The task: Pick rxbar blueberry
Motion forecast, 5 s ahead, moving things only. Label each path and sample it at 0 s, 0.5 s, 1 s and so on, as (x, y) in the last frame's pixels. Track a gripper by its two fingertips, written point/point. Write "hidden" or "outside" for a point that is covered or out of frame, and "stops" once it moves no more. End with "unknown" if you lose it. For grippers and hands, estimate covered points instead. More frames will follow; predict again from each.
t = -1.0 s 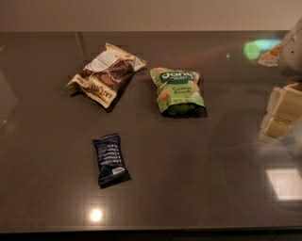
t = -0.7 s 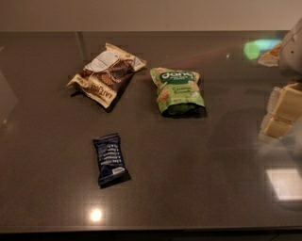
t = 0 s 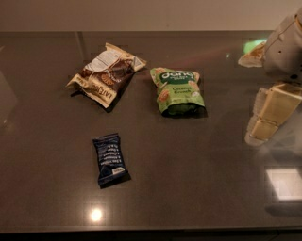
robot gripper: (239, 63)/(253, 143) (209, 70)/(224, 151) (179, 79)/(194, 161) (162, 87)/(176, 167) (147, 93)/(160, 173) (134, 99)/(146, 178) (121, 104)/(132, 183) (119, 105)/(130, 182) (116, 107)/(124, 178) (111, 110)/(119, 177) (105, 118)/(114, 179)

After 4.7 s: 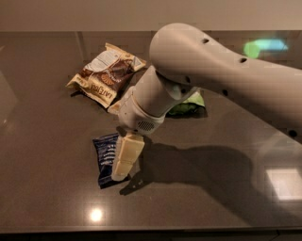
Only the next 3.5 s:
dark blue snack bar: (110, 159) (109, 159) (108, 155) (107, 150) (107, 145) (107, 138) (109, 126) (109, 117)
robot gripper: (109, 111)/(117, 178) (103, 121)/(113, 180) (101, 131)/(109, 174) (100, 138)/(106, 165) (100, 142)/(105, 160) (100, 136)/(105, 153) (101, 124)/(106, 140) (102, 116)/(106, 130)

